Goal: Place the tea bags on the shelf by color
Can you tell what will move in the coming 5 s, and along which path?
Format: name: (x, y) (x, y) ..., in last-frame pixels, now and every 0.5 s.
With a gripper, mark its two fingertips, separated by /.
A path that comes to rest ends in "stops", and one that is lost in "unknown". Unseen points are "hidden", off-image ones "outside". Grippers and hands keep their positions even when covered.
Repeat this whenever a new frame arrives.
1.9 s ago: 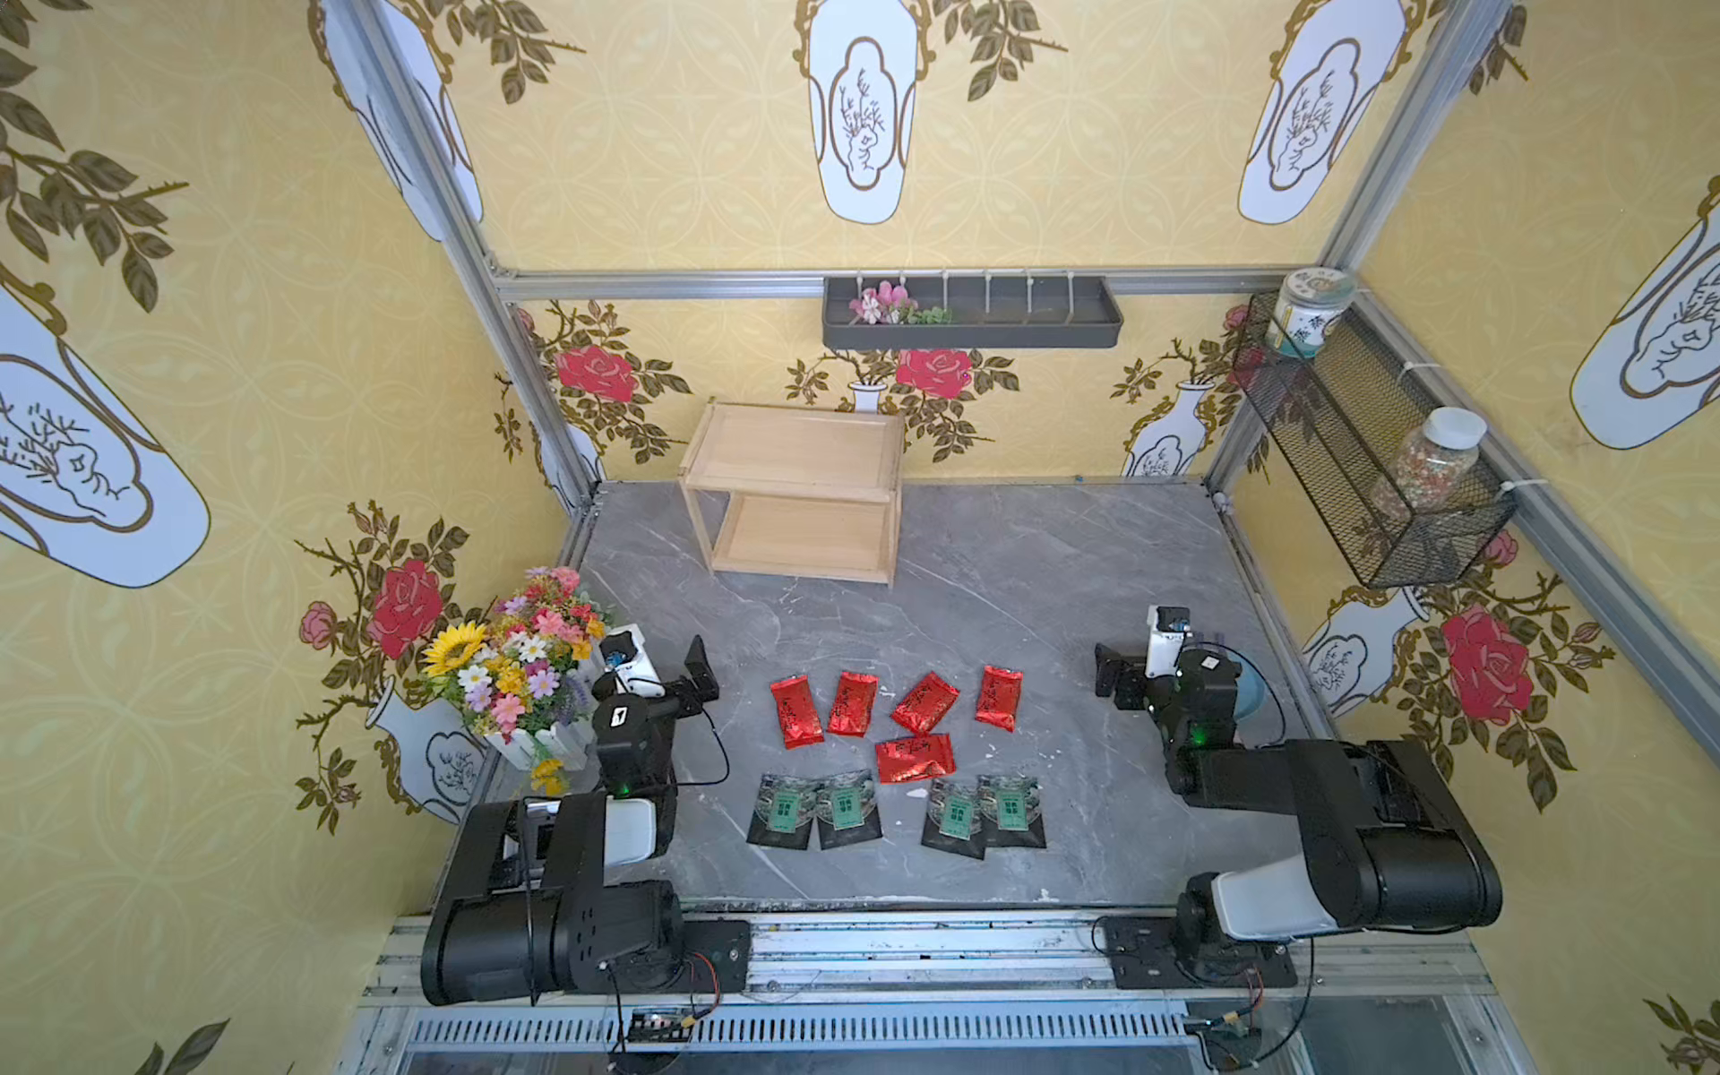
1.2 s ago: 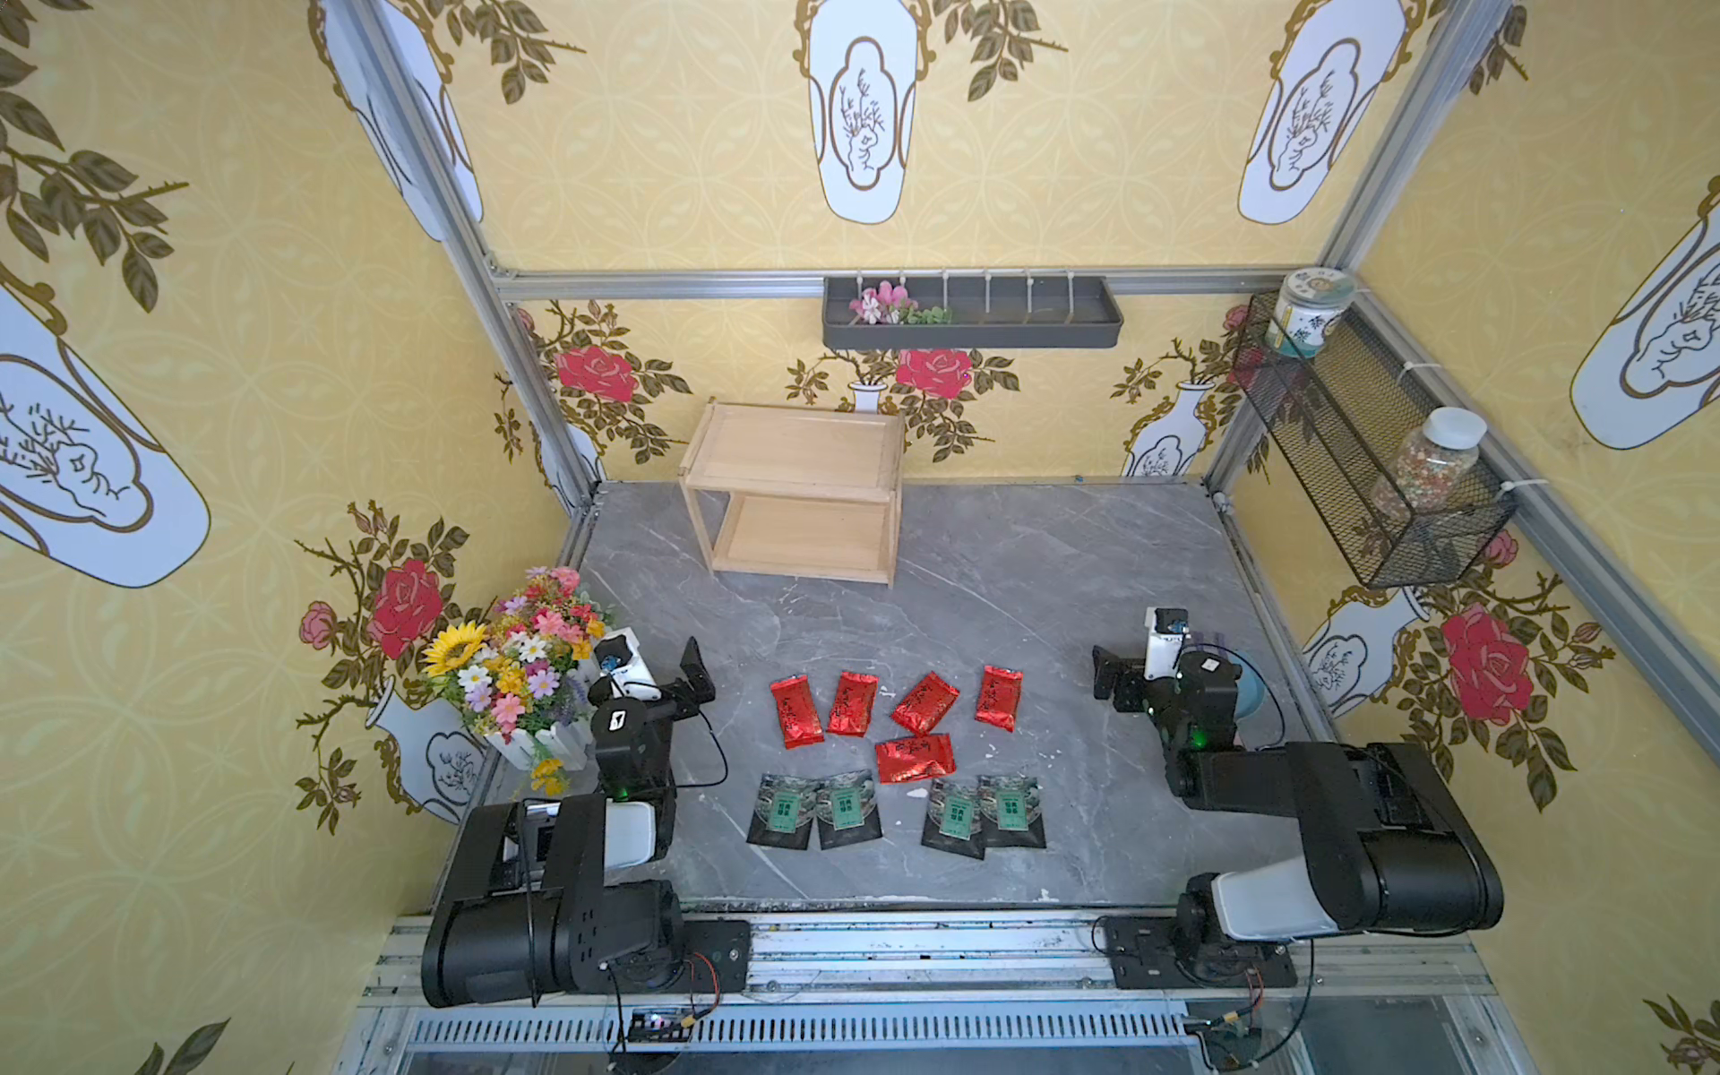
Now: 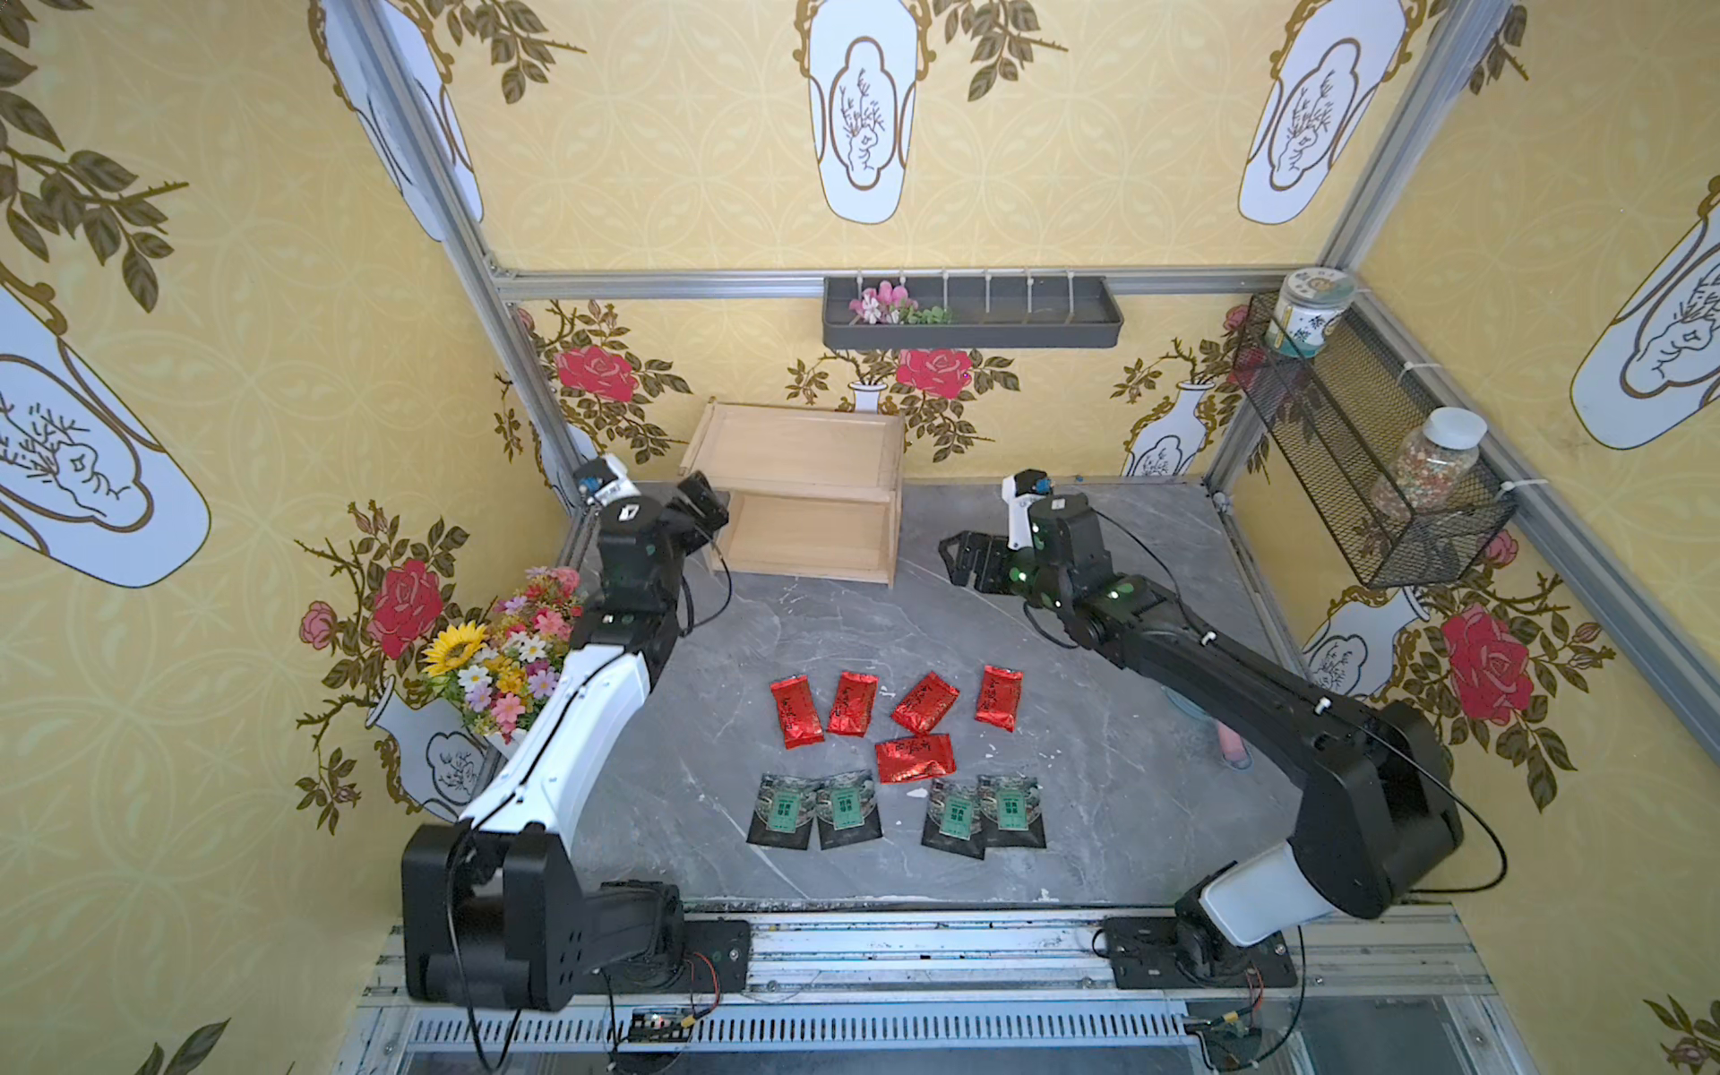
wooden two-tier shelf: (795, 492) (795, 492) (809, 494) (860, 502) (889, 511) stops
robot's left gripper: (642, 512)/(699, 475) (653, 419)/(701, 389) (703, 454)/(735, 431) (766, 475)/(798, 456) (806, 477)/(839, 459) (789, 486)/(827, 465) (793, 498)/(829, 475) (802, 511)/(835, 489) (802, 497)/(835, 474) (765, 508)/(805, 483) (757, 571)/(796, 543)
robot's right gripper: (941, 546)/(996, 552) (885, 474)/(925, 490) (869, 473)/(901, 489) (924, 475)/(950, 491) (978, 478)/(1004, 495) (989, 470)/(1020, 489) (998, 470)/(1034, 481) (985, 526)/(1020, 523) (981, 521)/(1017, 518) (993, 544)/(1035, 546) (992, 575)/(1034, 580)

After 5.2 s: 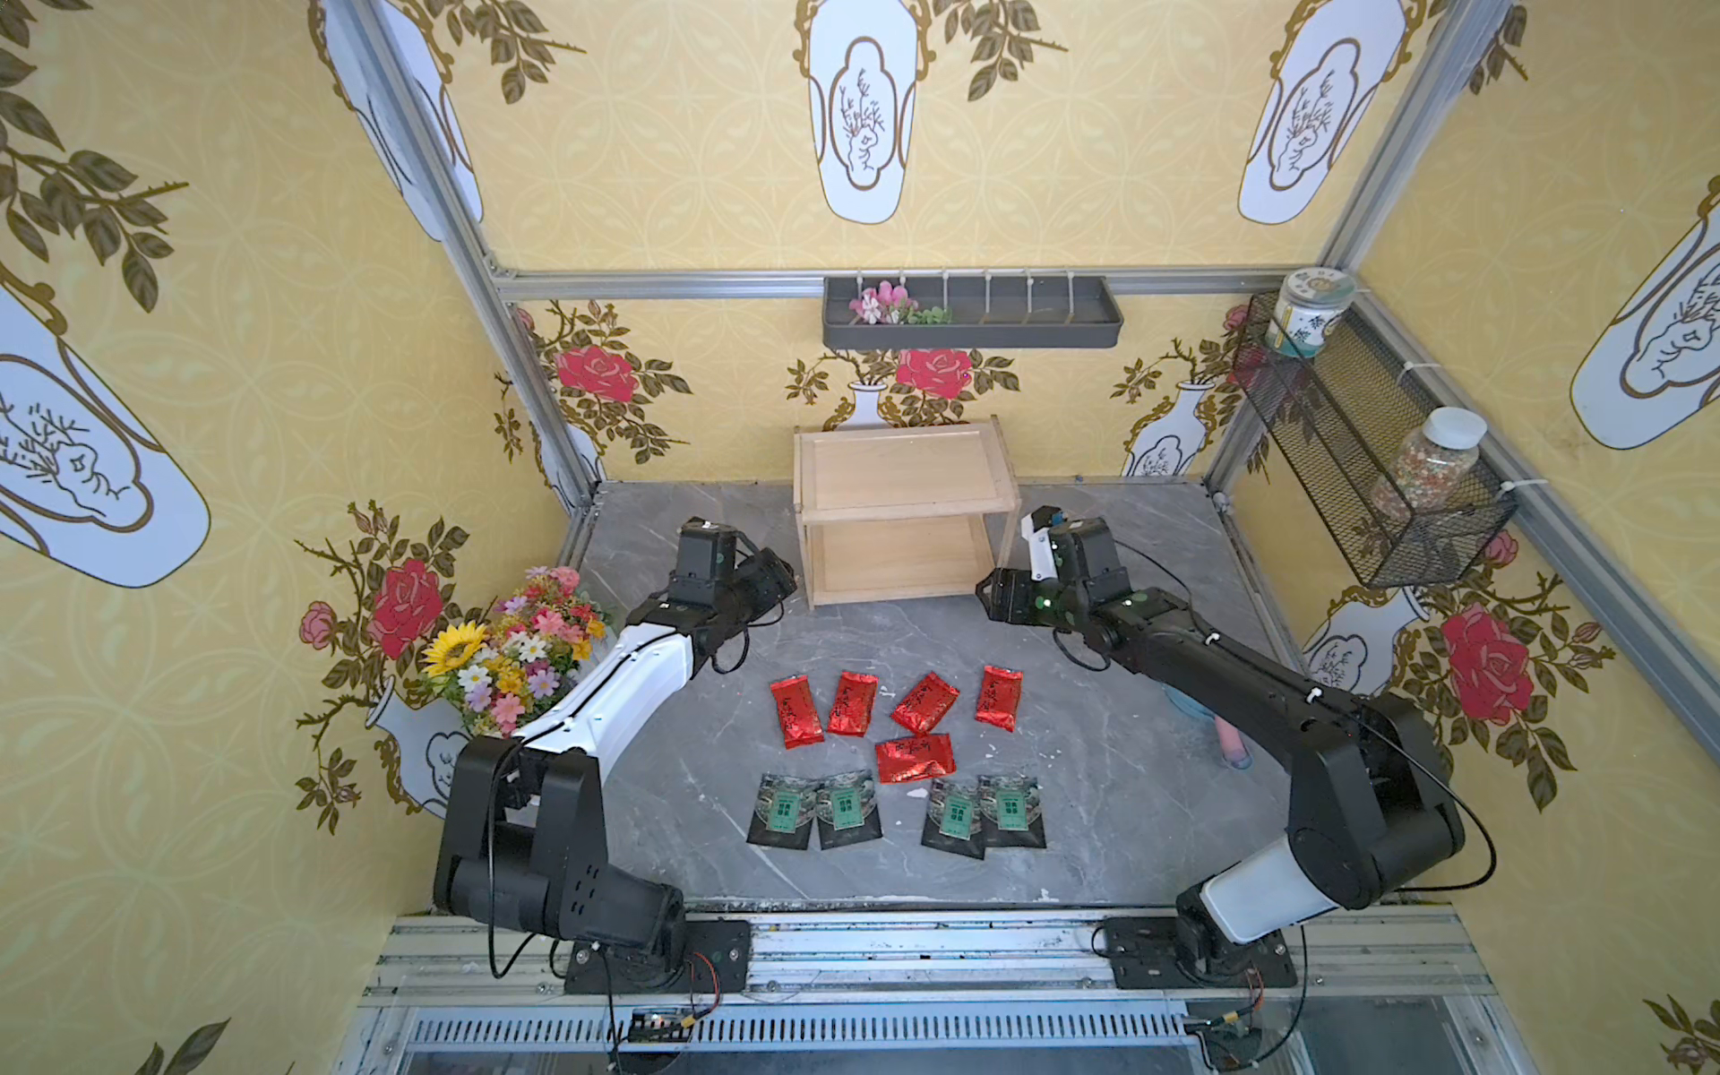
red tea bag: (798, 709) (798, 709) (799, 709) (801, 709) (804, 693) (808, 670) (811, 647) (818, 636) (822, 632) (836, 602) (839, 497)
robot's left gripper: (752, 598)/(790, 569) (758, 678)/(794, 647) (772, 699)/(793, 680) (777, 701)/(783, 695) (780, 695)/(781, 694) (783, 664)/(784, 663) (791, 629)/(792, 628) (799, 616)/(800, 615) (802, 616)/(802, 615) (773, 588)/(780, 578) (762, 575)/(774, 561)
robot's right gripper: (978, 589)/(1019, 593) (899, 636)/(939, 629) (836, 668)/(866, 657) (831, 663)/(860, 653) (827, 659)/(857, 650) (836, 643)/(865, 637) (843, 656)/(865, 665) (834, 658)/(843, 670) (835, 656)/(837, 660) (849, 626)/(850, 627) (855, 517)/(856, 518)

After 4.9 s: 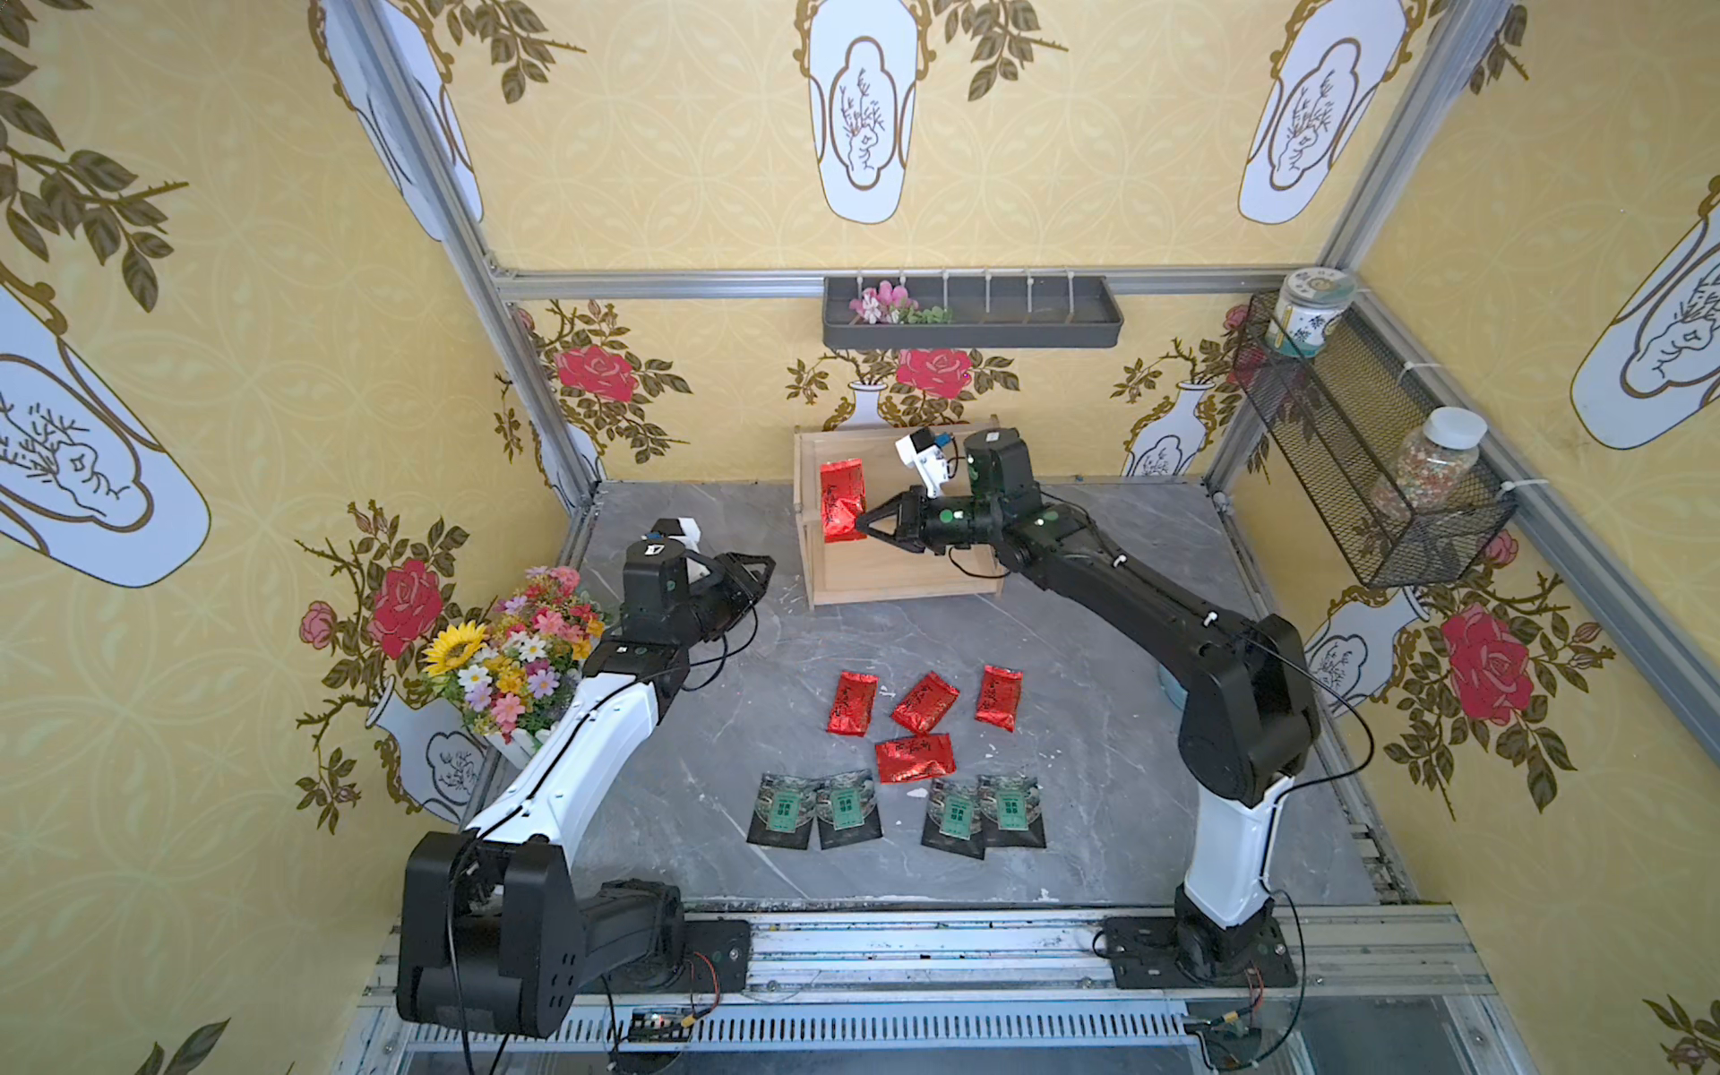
robot's right gripper: (856, 524)/(857, 525) (838, 497)/(840, 498) (830, 493)/(838, 497) (831, 486)/(848, 493) (825, 487)/(846, 494) (828, 478)/(855, 485) (823, 475)/(859, 480) (814, 477)/(848, 481) stops

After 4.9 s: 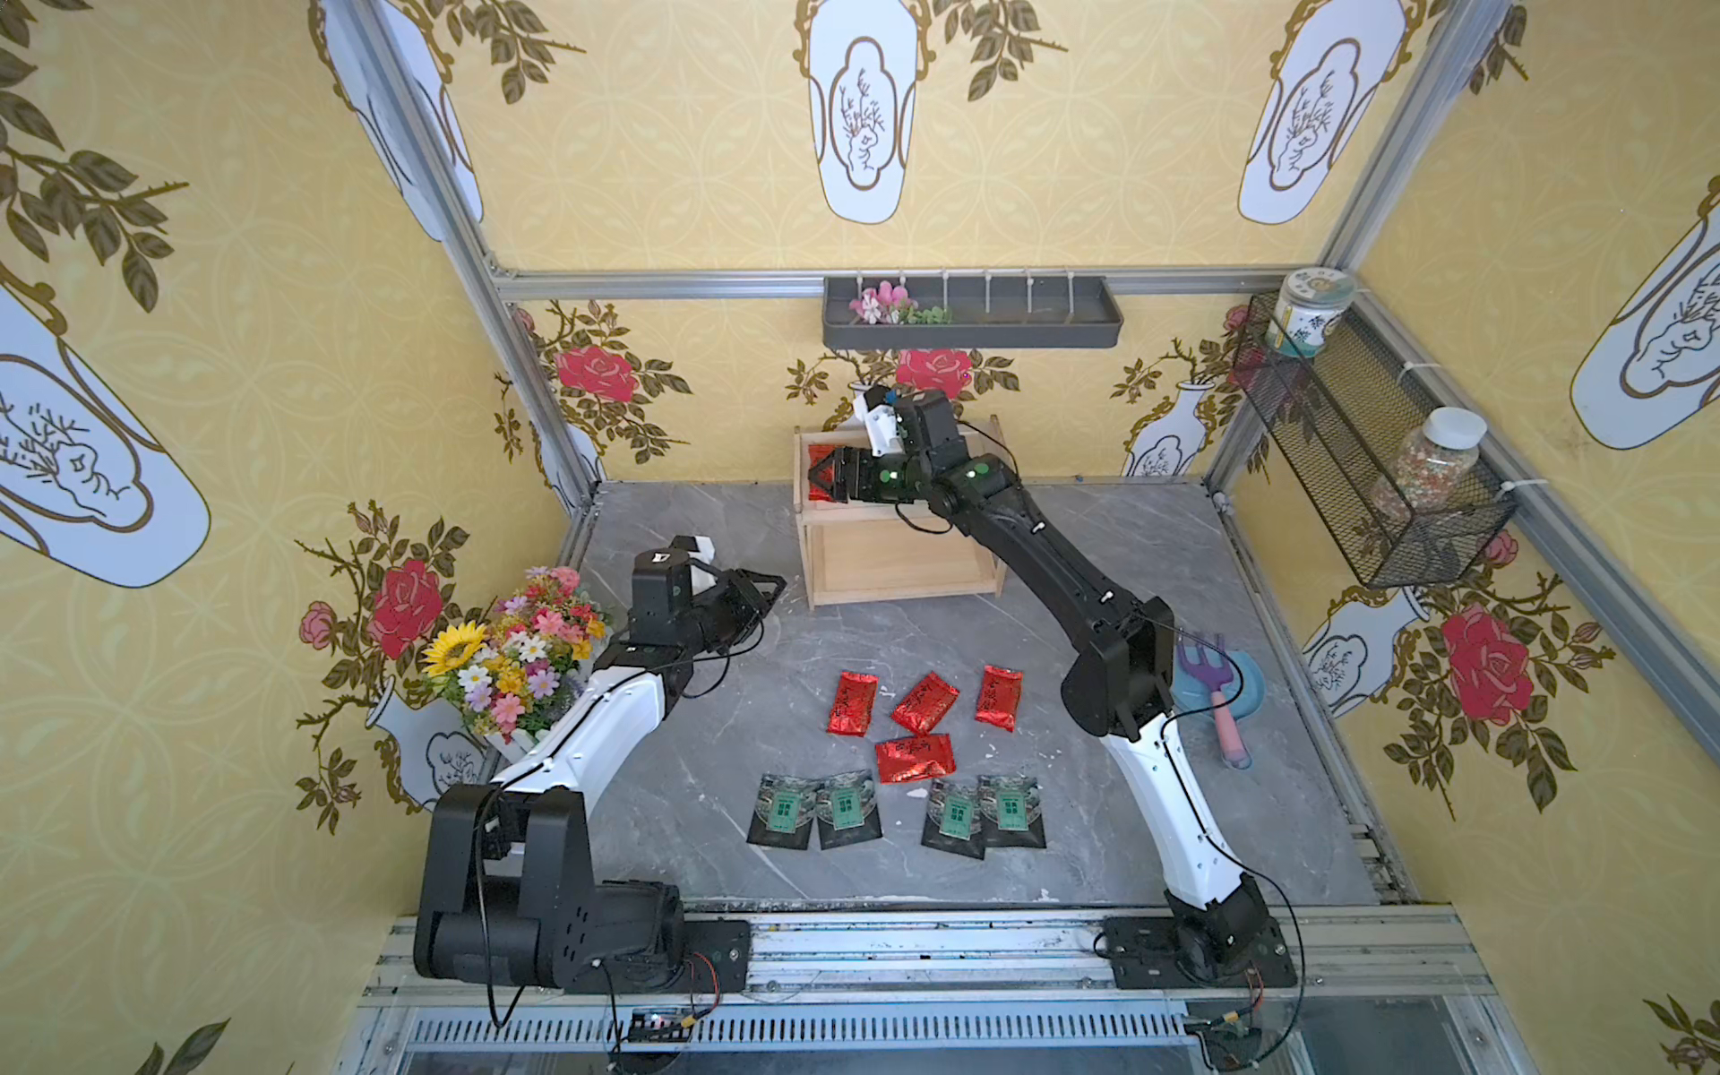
robot's left gripper: (771, 596)/(783, 581) (772, 596)/(783, 581) (774, 597)/(785, 582) (777, 599)/(788, 584) (823, 634)/(850, 617) (854, 670)/(898, 660) (840, 690)/(889, 683) (838, 686)/(888, 674) (836, 718)/(886, 697) stops
robot's right gripper: (809, 474)/(845, 477) (807, 474)/(844, 477) (806, 471)/(843, 475) (811, 467)/(849, 470) (849, 499)/(895, 497) (924, 609)/(973, 604) (963, 613)/(1012, 614) (956, 615)/(1001, 617) stops

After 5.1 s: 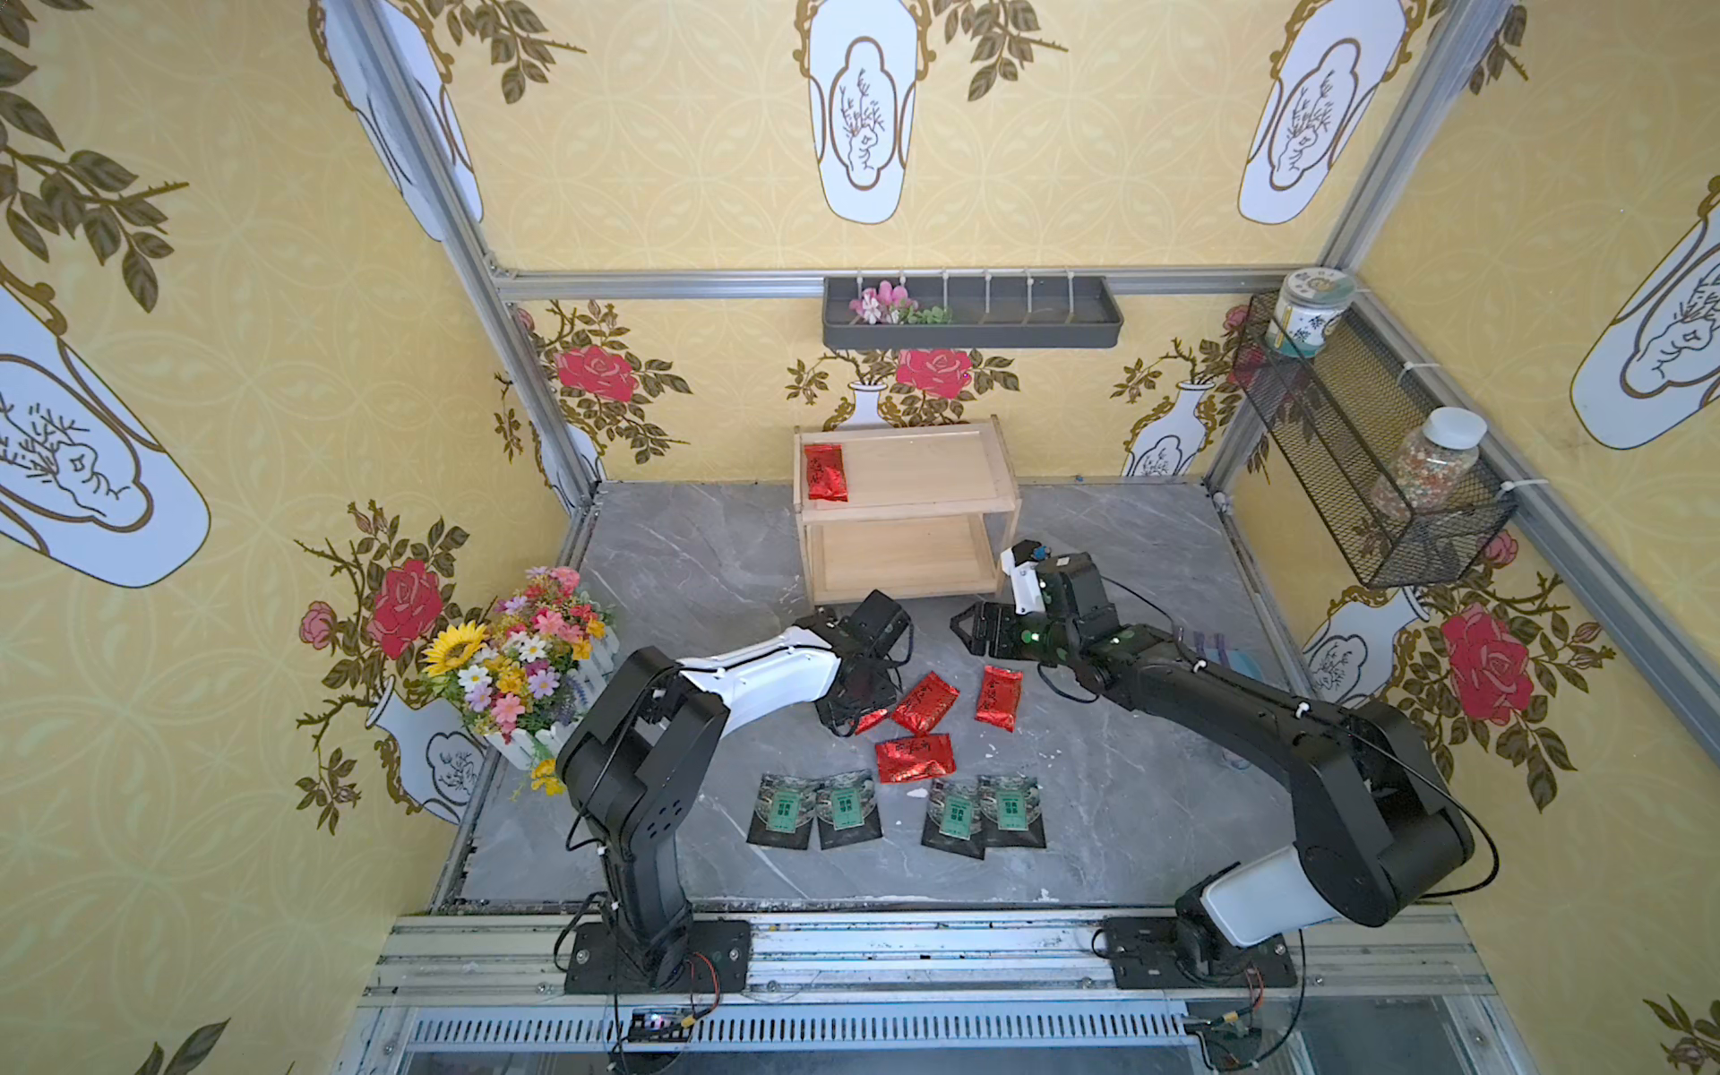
red tea bag: (857, 707) hidden hidden hidden hidden hidden (880, 473) (871, 467) stops
robot's left gripper: (845, 710)/(877, 697) (863, 641)/(894, 633) (891, 531)/(927, 530) (875, 478)/(911, 480) (862, 474)/(900, 476) (851, 448)/(895, 444) (805, 501)/(848, 491) (800, 514)/(842, 502) stops
robot's right gripper: (953, 623)/(995, 627) (963, 615)/(1005, 620) (968, 614)/(1009, 619) (968, 614)/(1009, 619) (965, 619)/(1005, 625) (910, 549)/(945, 553) (874, 481)/(903, 488) (866, 469)/(896, 475) (863, 455)/(895, 462) stops

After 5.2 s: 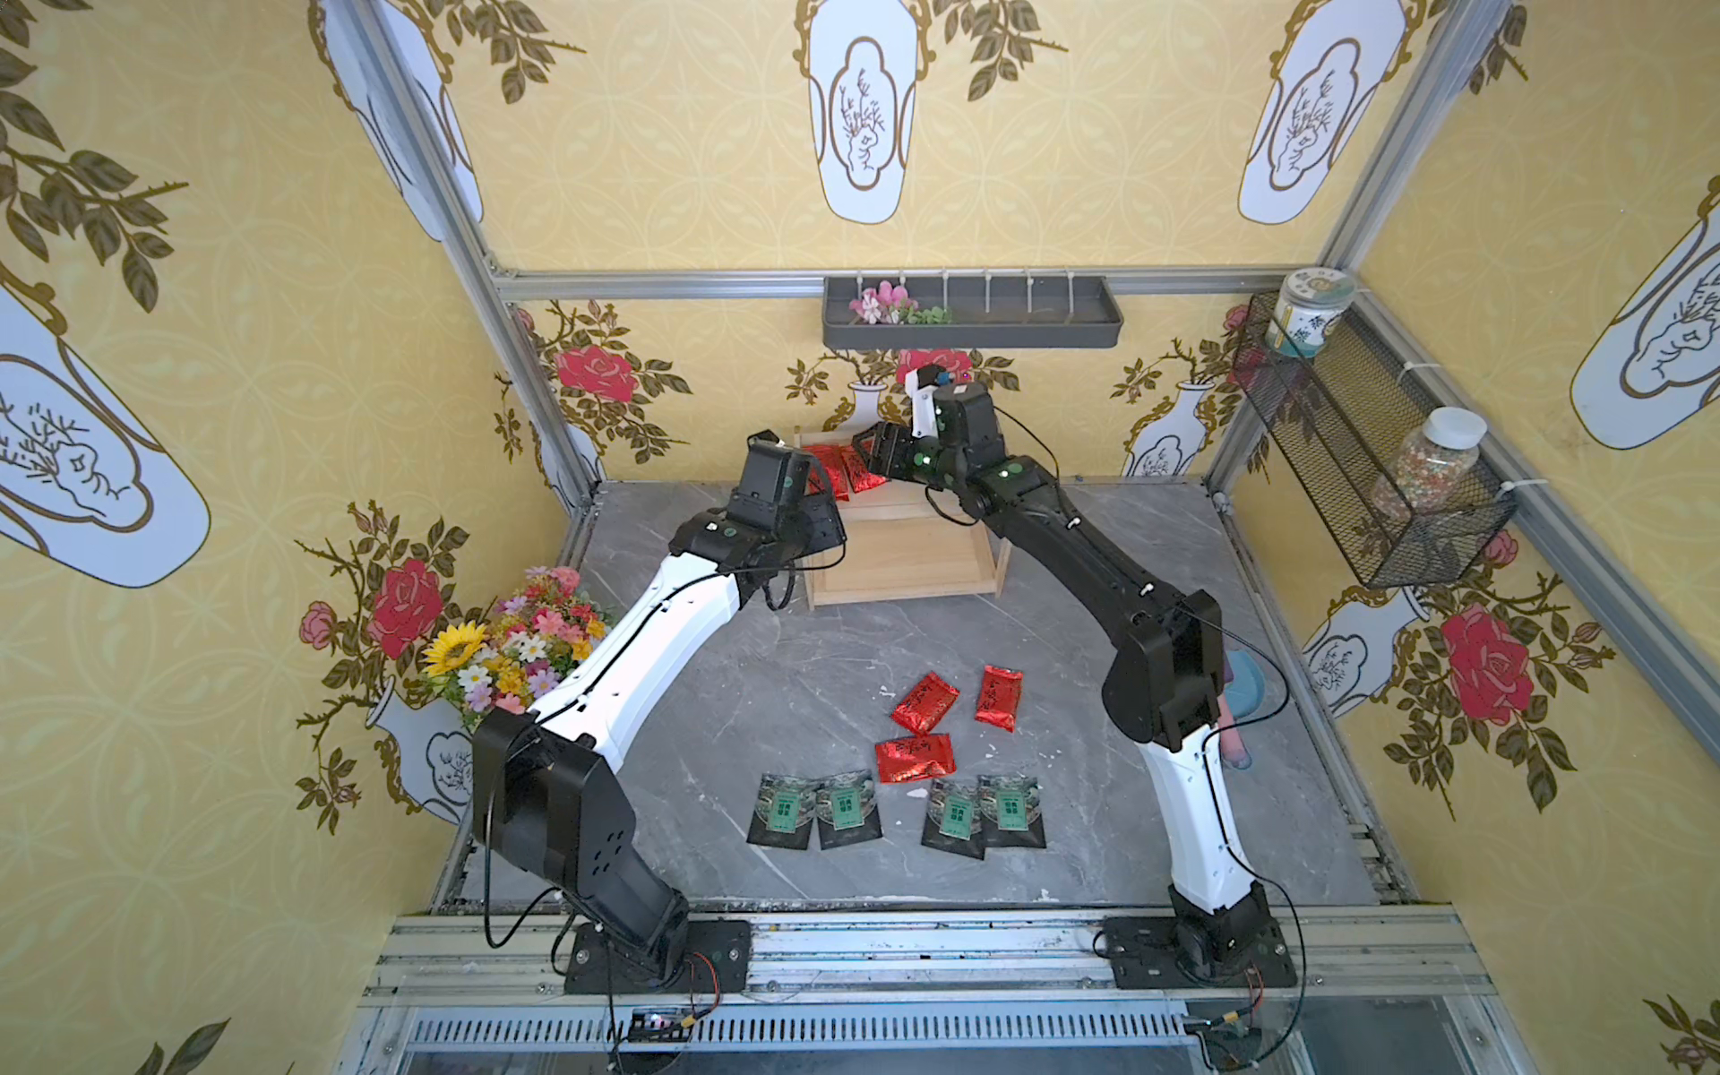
red tea bag: (924, 701) (924, 701) (924, 701) (919, 701) (909, 700) (903, 699) (903, 699) (903, 699) (904, 696) (906, 693) (914, 648)
robot's left gripper: (793, 526)/(835, 513) (787, 587)/(826, 571) (785, 612)/(828, 593) (783, 616)/(827, 596) (784, 619)/(828, 600) (784, 622)/(828, 603) (784, 622)/(828, 603) (783, 623)/(827, 604) (783, 624)/(826, 605) (781, 623)/(825, 605) (784, 595)/(829, 575)
robot's right gripper: (853, 440)/(887, 446) (901, 559)/(948, 564) (899, 680)/(961, 692) (889, 702)/(947, 714) (875, 696)/(931, 699) (866, 693)/(922, 689) (877, 700)/(929, 693) (878, 695)/(922, 690) (882, 697)/(924, 691) (884, 691)/(920, 687) (890, 638)/(929, 635)

